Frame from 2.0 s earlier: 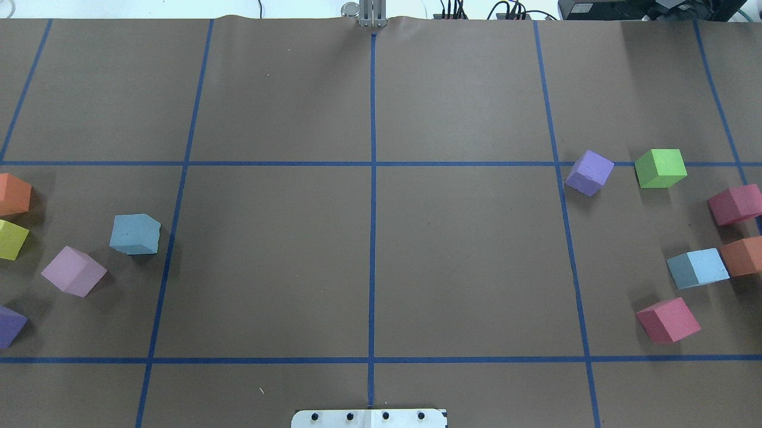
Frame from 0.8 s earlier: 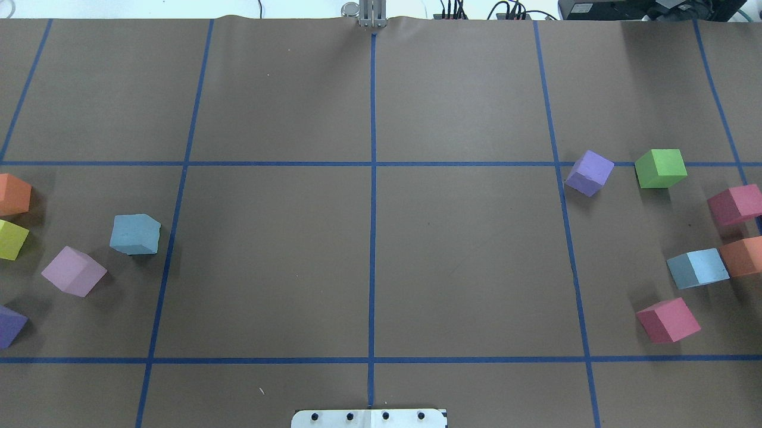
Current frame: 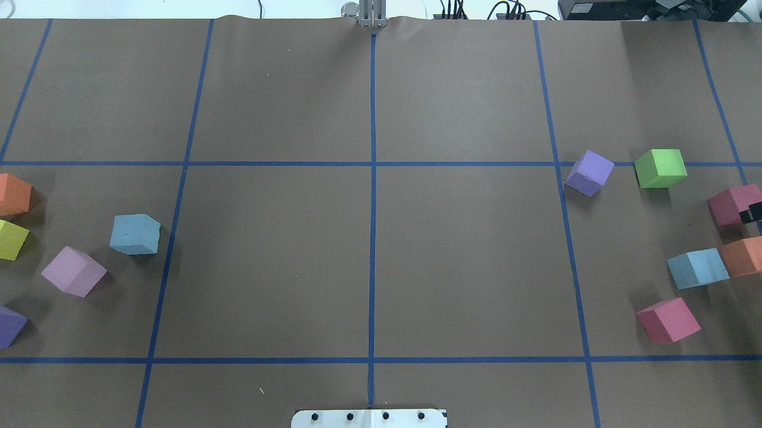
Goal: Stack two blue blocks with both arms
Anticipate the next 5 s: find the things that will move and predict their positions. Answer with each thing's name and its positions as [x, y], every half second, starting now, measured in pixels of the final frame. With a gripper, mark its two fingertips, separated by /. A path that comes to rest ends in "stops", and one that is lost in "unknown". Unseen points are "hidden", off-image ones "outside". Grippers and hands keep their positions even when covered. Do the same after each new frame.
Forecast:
robot's right gripper: [745, 218]/outside [709, 228]/[756, 224] [696, 246]/[743, 243] [697, 260]/[743, 256] [693, 266]/[739, 261] [692, 270]/[737, 263] [690, 273]/[733, 266] [688, 272]/[729, 266] [686, 270]/[722, 264] [683, 267]/[713, 263] [683, 266]/[709, 263]

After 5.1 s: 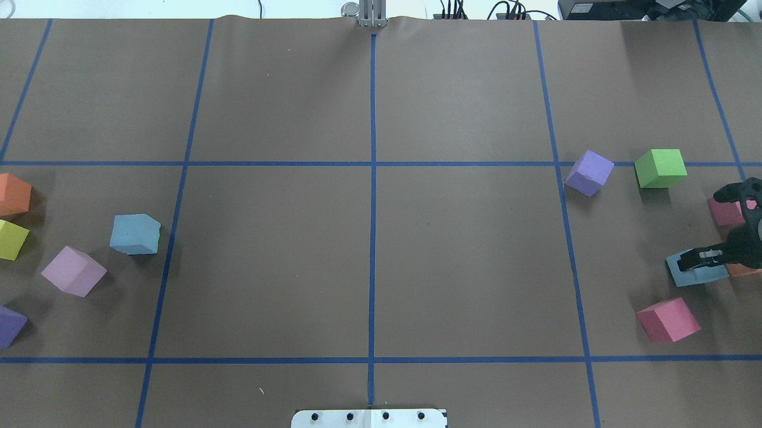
light blue block: [698, 266] [661, 215] [550, 171] [450, 197] [397, 233] [373, 242] [367, 238] [367, 233] stops
robot's left gripper: outside outside outside outside outside outside outside outside outside outside/[27, 115] [72, 160]/[116, 161]
robot's right gripper: [682, 265]/[708, 261] [650, 214]/[676, 213] [532, 165]/[562, 167] [431, 192]/[462, 193] [383, 229]/[412, 230] [358, 241]/[387, 242] [353, 236]/[380, 237] [353, 227]/[384, 228] [371, 183]/[417, 185] [485, 128]/[533, 131] [613, 107]/[664, 109]

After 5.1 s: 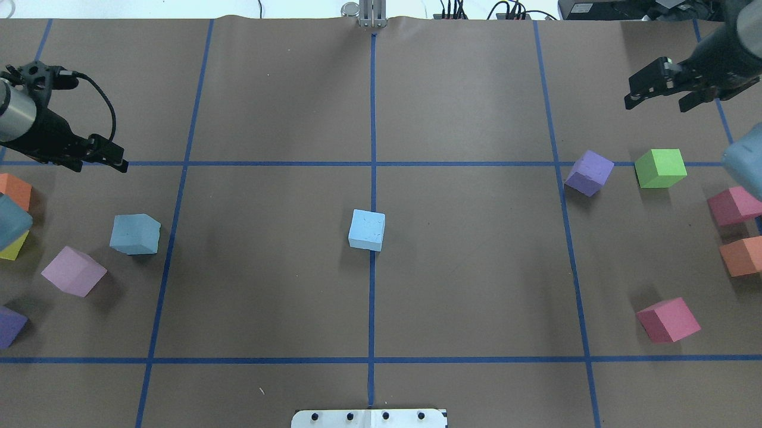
light blue block: [136, 234] [136, 234] [136, 234] [136, 234] [136, 234] [136, 234] [153, 227] [179, 215] [232, 197] [298, 188] [347, 204]
robot's left gripper: [82, 168]/[125, 168] [116, 200]/[157, 199] [103, 212]/[145, 210] [108, 220]/[150, 217] [113, 227]/[155, 224] [117, 229]/[156, 227] [127, 231]/[151, 229] [155, 218]/[179, 216] [223, 182]/[249, 180] [285, 182]/[313, 179] [333, 196]/[360, 196]
robot's right gripper: [626, 105]/[677, 106] [663, 97]/[715, 100] stops

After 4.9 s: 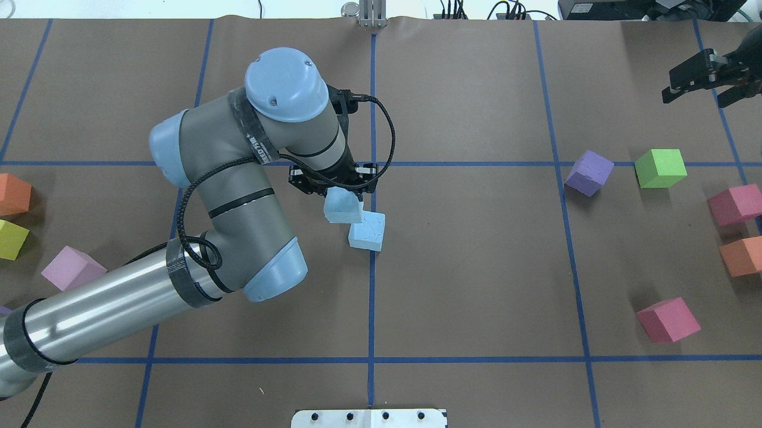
light blue block: [344, 203] [366, 212] [368, 214] [360, 216] [360, 217] [363, 222] stops
robot's left gripper: [329, 195]/[357, 195] [355, 203]/[382, 204] [358, 204]/[385, 205] [347, 208]/[373, 209] [348, 208]/[375, 210] [351, 213]/[377, 215] [352, 215]/[379, 217] [347, 213]/[388, 217] [332, 188]/[381, 195] [174, 99]/[225, 110] outside/[4, 87]
robot's right gripper: [666, 98]/[718, 102] [732, 92]/outside outside outside outside stops

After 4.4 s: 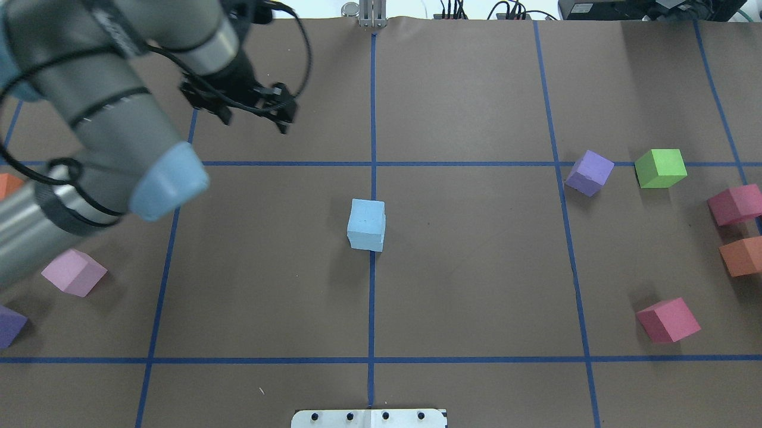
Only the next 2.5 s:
robot's left gripper: [232, 121]/[283, 130] [2, 71]/[52, 88] outside outside outside outside

